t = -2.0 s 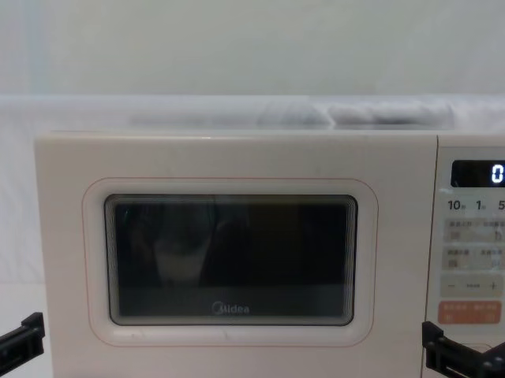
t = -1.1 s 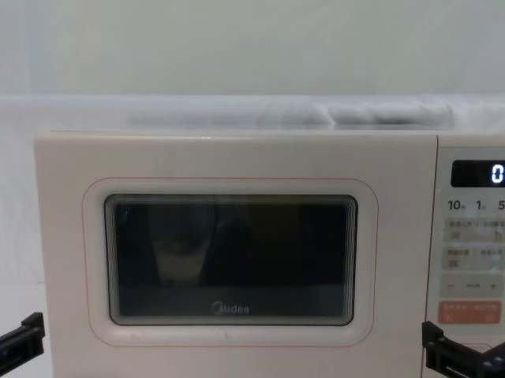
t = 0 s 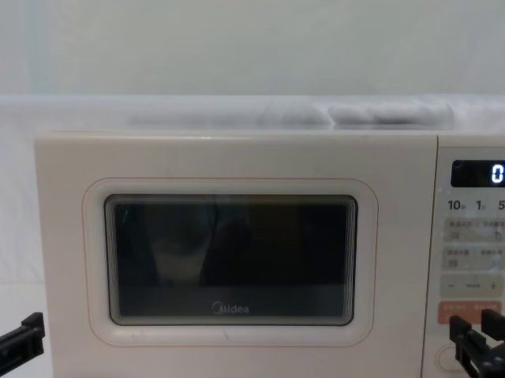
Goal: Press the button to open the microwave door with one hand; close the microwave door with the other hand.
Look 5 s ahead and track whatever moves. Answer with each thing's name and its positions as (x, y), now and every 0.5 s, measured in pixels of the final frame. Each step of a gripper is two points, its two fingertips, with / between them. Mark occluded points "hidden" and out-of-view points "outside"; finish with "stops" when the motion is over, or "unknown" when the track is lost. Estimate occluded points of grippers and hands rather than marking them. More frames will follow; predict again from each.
cream microwave door: (236, 255) (236, 255) (236, 255) (236, 255) (236, 255) (236, 255) (236, 255) (235, 255) (234, 258) (202, 263) (120, 266)
right gripper: (455, 324)/(487, 317) (472, 323)/(479, 321) (475, 330)/(482, 328) (485, 355)/(491, 353) (463, 358)/(470, 356) (460, 358)/(466, 356) (464, 361)/(470, 358) (458, 357)/(464, 355) (450, 354)/(456, 352) (448, 356)/(454, 353) (456, 362)/(462, 359)

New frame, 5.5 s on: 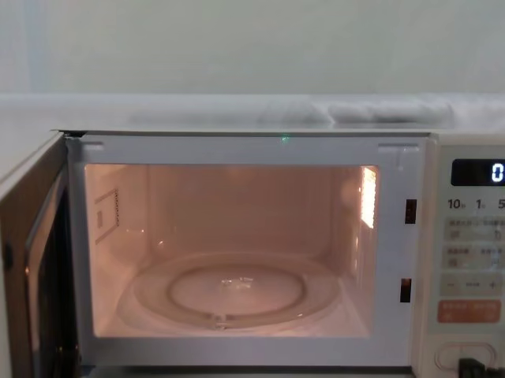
right gripper: (463, 367)/(469, 365) (479, 348)/(485, 345) (494, 328)/(501, 326) outside outside outside outside outside outside outside outside

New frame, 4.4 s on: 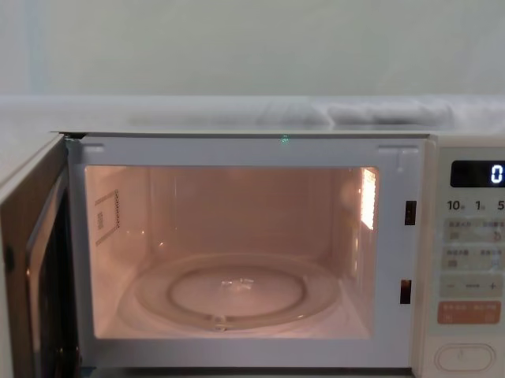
cream microwave door: (38, 269) (38, 269) (38, 269) (38, 269) (38, 269) (38, 269) (38, 269) (38, 269) (38, 269) (44, 268) (160, 265)

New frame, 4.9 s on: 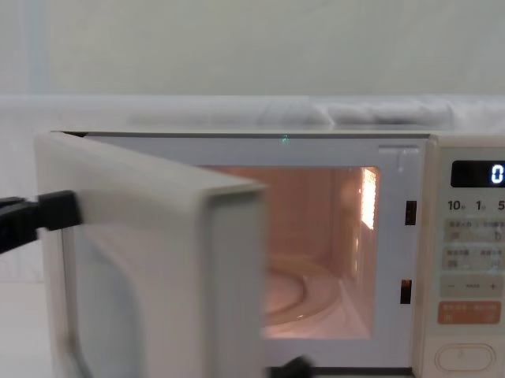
cream microwave door: (148, 266) (208, 263) (244, 260) (247, 260) (248, 259) (248, 258) (246, 258) (244, 257) (242, 257) stops
left gripper: (77, 209)/(73, 204) (138, 218)/(134, 213) (181, 216)/(176, 212) (201, 201)/(196, 197) (221, 190)/(216, 187) (222, 179)/(217, 176) (230, 167)/(224, 164) (241, 159)/(236, 156) (250, 168)/(245, 165) (258, 168)/(252, 165) (275, 164)/(270, 161)

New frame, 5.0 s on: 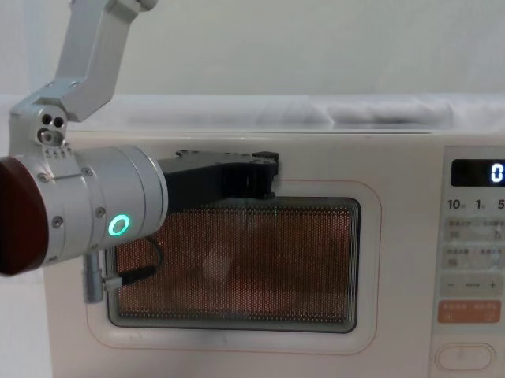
left gripper: (275, 164)/(270, 161) (270, 171)/(264, 169) (269, 171)/(264, 169) (288, 176)/(282, 174) (294, 181)/(288, 178) (239, 186)/(234, 183) (169, 202)/(163, 198) (68, 231)/(62, 226) outside outside outside

